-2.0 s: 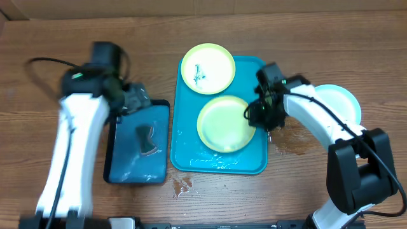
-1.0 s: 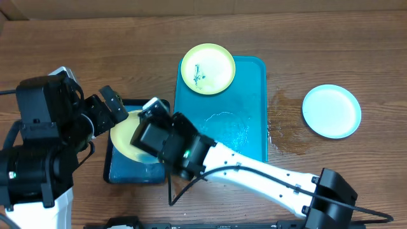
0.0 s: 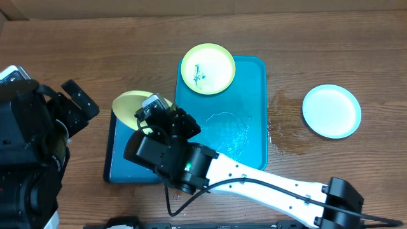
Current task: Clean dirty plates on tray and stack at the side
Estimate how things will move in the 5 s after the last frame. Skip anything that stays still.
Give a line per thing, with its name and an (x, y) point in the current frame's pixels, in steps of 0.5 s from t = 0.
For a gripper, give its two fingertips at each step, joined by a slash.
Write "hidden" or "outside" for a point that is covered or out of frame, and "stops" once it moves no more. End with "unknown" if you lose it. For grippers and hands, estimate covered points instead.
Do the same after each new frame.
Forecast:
yellow plate: (144, 113) (143, 112) (141, 111) (144, 111) (145, 109) (169, 74) (273, 64) (333, 94) (332, 111) stops
robot's left gripper: (38, 119)/(78, 89) (44, 113)/(82, 84) (53, 104)/(91, 78) (51, 90)/(91, 69) (44, 96)/(89, 76) (52, 101)/(96, 81) (62, 100)/(104, 82) (62, 100)/(105, 81) (61, 95)/(104, 77) (62, 100)/(105, 81) (63, 102)/(105, 84)
robot's right gripper: (177, 106)/(177, 106) (174, 104)/(174, 104) (176, 103)/(176, 103) (177, 102)/(178, 102) (179, 101)/(179, 101) (181, 93)/(181, 93) (326, 64)/(326, 64) (356, 128)/(356, 128) (323, 79)/(335, 90) (237, 52)/(259, 51) (230, 69)/(246, 68)

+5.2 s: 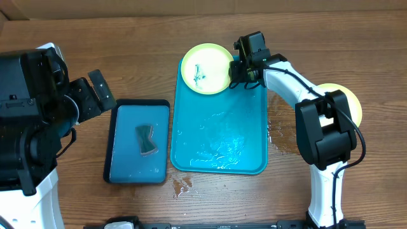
yellow plate: (208, 69) (213, 92) (228, 111) (220, 126) stops
dark green sponge: (146, 139) (146, 139) (146, 139) (146, 139) (146, 139) (147, 140) (147, 141) (148, 141) (147, 140) (148, 131) (151, 116)
robot's left gripper: (63, 103)/(106, 85) (65, 112)/(108, 94) (80, 124)/(121, 108) (103, 131)/(135, 119) (135, 137)/(151, 132) (148, 143)/(148, 143) (136, 122)/(148, 118) (145, 141)/(153, 138) (143, 143)/(150, 141) (144, 144)/(144, 144) (134, 98)/(134, 98)
robot's right gripper: (231, 74)/(238, 74) (244, 87)/(244, 87) (260, 110)/(260, 110) (247, 129)/(254, 131) (249, 114)/(264, 114) (251, 117)/(263, 117) (252, 118)/(263, 117) (254, 117)/(267, 117) (256, 116)/(268, 118) (265, 113)/(272, 115) (254, 122)/(260, 124)

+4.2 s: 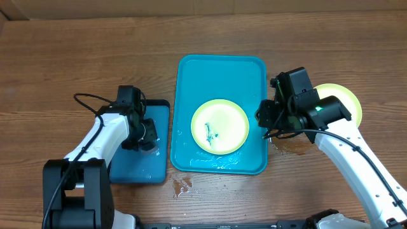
dark green sponge: (147, 139) (149, 124) (152, 109) (177, 97) (202, 113) (208, 121) (216, 119) (222, 128) (210, 129) (220, 124) (229, 119)
robot's left gripper: (146, 141)/(147, 141) (138, 113)/(138, 113) (138, 100)/(138, 100) (173, 89)/(173, 89) (225, 111)/(225, 111) (193, 123)/(193, 123) (229, 113)/(229, 113) (226, 133)/(226, 132) (191, 128)/(191, 128) (202, 114)/(202, 114) (232, 114)/(232, 114)
robot's right gripper: (257, 116)/(268, 117) (265, 117)/(271, 119) (247, 126)/(253, 127) (246, 127)/(247, 127) (246, 128)/(247, 128) (246, 128)/(247, 128) stops

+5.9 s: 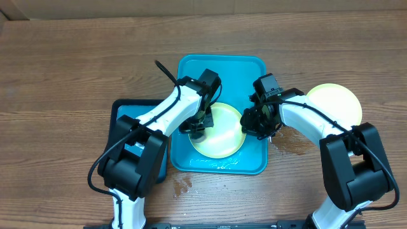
yellow plate: (218, 130) (218, 128) (219, 129) (220, 126) (184, 115) (150, 117) (140, 123) (140, 124) (140, 123) (156, 117) (236, 85)
dark green sponge: (197, 130) (186, 120) (163, 132) (145, 140) (145, 137) hidden hidden hidden hidden hidden hidden
robot's left gripper: (195, 130)/(195, 130) (182, 120)/(182, 120) (144, 107)/(145, 107) (127, 128)/(145, 123) (85, 103)/(119, 81) (66, 120)/(105, 98) stops
robot's right gripper: (246, 133)/(246, 133) (246, 133)/(246, 133) (246, 133)/(246, 133) (249, 136)/(250, 136) (217, 94)/(217, 94) (175, 110)/(175, 110) (172, 115)/(172, 115) (170, 119)/(170, 119) (171, 118)/(171, 118) (172, 117)/(172, 117) (213, 69)/(213, 69)

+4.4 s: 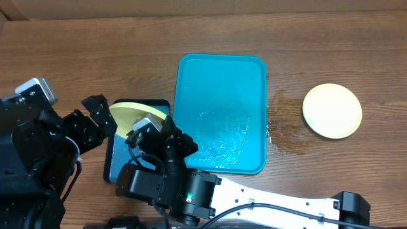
yellow plate: (140, 123) (220, 92) (301, 60) (335, 103) (329, 107) (329, 108) (330, 109) stops
robot's left gripper: (64, 121)/(103, 98) (63, 121)/(103, 98) (63, 121)/(103, 98) (64, 122)/(103, 100) (64, 124)/(104, 101) (68, 125)/(108, 104) (68, 126)/(109, 106) (86, 153)/(122, 137) (127, 122)/(139, 119) (135, 125)/(135, 125) (81, 126)/(120, 119)
robot's right gripper: (171, 118)/(171, 118) (199, 80)/(199, 80) (329, 80)/(329, 80) (348, 127)/(349, 127) (353, 107)/(357, 112) (304, 89)/(304, 89) (300, 108)/(300, 108) (295, 91)/(298, 93) (268, 102)/(269, 102) (251, 106)/(261, 107) (263, 81)/(297, 74)

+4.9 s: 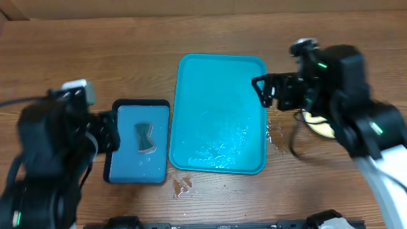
robot's left gripper: (95, 117)/(116, 113) (79, 142)/(123, 134) (79, 142)/(122, 134) (79, 142)/(122, 134) (79, 142)/(122, 134) (79, 142)/(122, 134) (79, 142)/(122, 134) (80, 147)/(123, 138) (104, 106)/(146, 115) (122, 127)/(159, 137) (129, 131)/(162, 139)
robot's right gripper: (254, 81)/(286, 77) (269, 91)/(305, 83) (269, 96)/(304, 88) (307, 116)/(345, 114) (299, 127)/(333, 127) (296, 126)/(328, 124) (294, 129)/(325, 128) stops

